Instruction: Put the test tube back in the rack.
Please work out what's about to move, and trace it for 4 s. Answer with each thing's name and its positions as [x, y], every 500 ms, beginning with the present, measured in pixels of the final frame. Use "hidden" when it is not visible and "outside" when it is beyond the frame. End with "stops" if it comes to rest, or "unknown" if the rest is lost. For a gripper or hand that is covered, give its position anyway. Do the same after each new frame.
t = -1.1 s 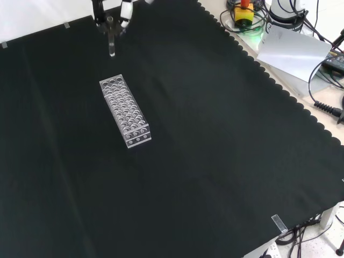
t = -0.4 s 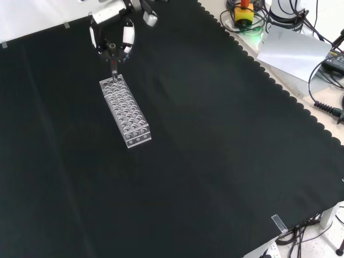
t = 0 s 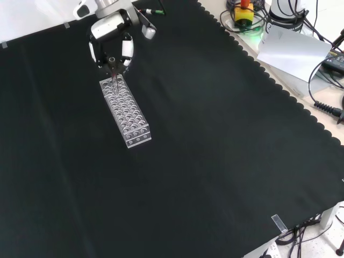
clear test tube: [114, 76] [113, 87] [110, 92] [111, 93] [111, 97] [111, 101] [115, 106] stops
robot's hand: [118, 67] [117, 79] [113, 85] [114, 86] [116, 90] [115, 95] [119, 100] [111, 100] [104, 91]

